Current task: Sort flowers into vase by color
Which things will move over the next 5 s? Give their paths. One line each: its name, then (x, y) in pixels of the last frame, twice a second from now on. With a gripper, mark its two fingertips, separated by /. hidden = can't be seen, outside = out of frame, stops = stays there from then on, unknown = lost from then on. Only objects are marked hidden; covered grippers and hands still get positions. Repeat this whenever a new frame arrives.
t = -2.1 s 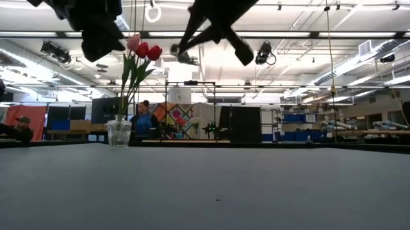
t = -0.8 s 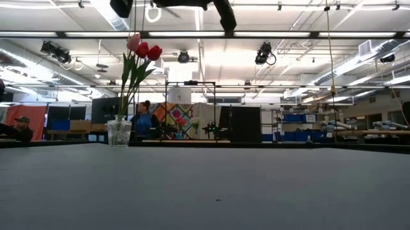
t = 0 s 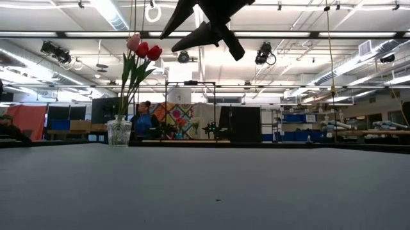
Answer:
robot's right gripper: (164, 38)/(174, 50) (167, 43)/(178, 55) (162, 41)/(173, 55) (159, 37)/(170, 52) (162, 38)/(172, 51) (160, 46)/(169, 60) (160, 47)/(173, 64) outside/(182, 4) outside outside outside

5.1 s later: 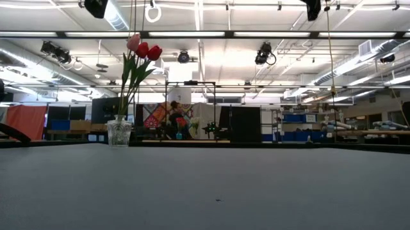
robot's left gripper: outside (112, 2)/(112, 2) (97, 17)/(97, 17) (95, 25)/(95, 25) (99, 44)/(98, 44) (100, 49)/(100, 49) (106, 51)/(105, 50) (106, 60)/(105, 60) stops
robot's right gripper: outside (295, 6)/(295, 6) (303, 18)/(303, 18) (317, 30)/(317, 30) (319, 38)/(319, 38) (323, 45)/(323, 45) (321, 57)/(321, 57) (318, 60)/(317, 62) stops

